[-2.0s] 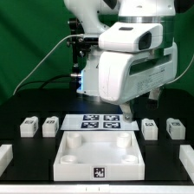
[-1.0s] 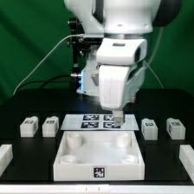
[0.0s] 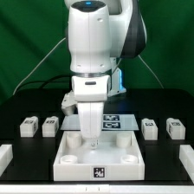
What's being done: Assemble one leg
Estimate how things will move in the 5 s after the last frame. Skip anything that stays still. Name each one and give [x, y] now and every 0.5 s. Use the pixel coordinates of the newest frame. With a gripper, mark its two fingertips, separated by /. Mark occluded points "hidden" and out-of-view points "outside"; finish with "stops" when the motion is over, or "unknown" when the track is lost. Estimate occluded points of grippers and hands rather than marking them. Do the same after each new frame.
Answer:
white square tabletop: [99, 154] [99, 154] [99, 155] [99, 155] [121, 163] [141, 168] [145, 169] stops
gripper: [93, 145]/[93, 132] [92, 143]/[93, 136] [92, 140]/[92, 139] [92, 140]/[92, 139] [113, 148]/[113, 147] [132, 151]/[132, 150] [133, 152]/[133, 151] [134, 158]/[131, 146] [134, 159]/[131, 145] [133, 155]/[133, 141] [152, 122]/[167, 113]

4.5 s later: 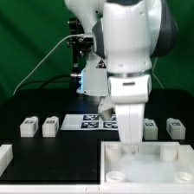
white table leg with tags: [176, 129] [176, 129] [176, 129] [176, 129] [176, 129] [176, 129] [176, 129] [180, 129] [180, 129] [175, 114] [173, 96]
gripper: [133, 155]/[133, 141] [152, 122]/[167, 113] [156, 121]/[183, 115] [169, 120]/outside [170, 119]/outside [167, 124]/outside [165, 125]/[191, 123] [172, 125]/[184, 124] [172, 125]/[184, 124] [166, 112]/[178, 109] [163, 95]/[175, 93]

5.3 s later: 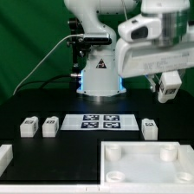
white table leg with tags: [169, 87] [174, 80] [182, 97] [184, 113] [185, 130] [186, 146] [186, 153] [185, 157] [185, 159] stops
gripper: [159, 91]/[172, 89] [165, 87]/[180, 85] [168, 102]/[185, 99] [172, 112]/[190, 109] [171, 137]/[188, 134] [175, 152]/[191, 149] [175, 157]/[191, 154] [170, 162]/[186, 159] [174, 166]/[191, 163] [174, 165]/[191, 164] [164, 167]/outside

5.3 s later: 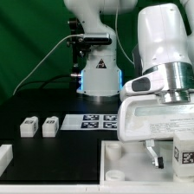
gripper: [163, 167]/outside [164, 154]/outside [168, 144]/outside [168, 156]/outside [178, 155]/outside [174, 154]/[192, 157] [175, 152]/[186, 159] [185, 149]/[188, 157] [173, 146]/outside [166, 150]/outside [178, 150]/outside

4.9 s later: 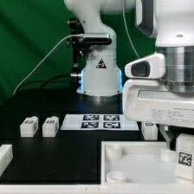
gripper: [177, 150]/outside [180, 149]/[187, 156] [180, 149]/[186, 156] [171, 148]/outside [170, 152]/outside [181, 150]/outside [187, 151]/outside [179, 150]/outside [167, 151]/outside [172, 153]/outside [176, 150]/[191, 156]

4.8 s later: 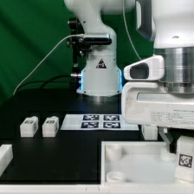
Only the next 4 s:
white square tabletop: [145, 169] [145, 167] [145, 168] [145, 169] [145, 169] [145, 168] [145, 163] [143, 163] [142, 167]
white table leg with tags: [187, 164] [188, 164] [187, 164] [187, 164] [188, 164] [187, 164] [187, 164] [184, 164] [181, 164]
gripper: [176, 152]/outside [184, 149]/[188, 157] [183, 147]/[190, 161] [177, 149]/outside [170, 153]/outside [180, 154]/outside [190, 152]/[192, 160] [190, 151]/[187, 159] [189, 146]/[188, 162]

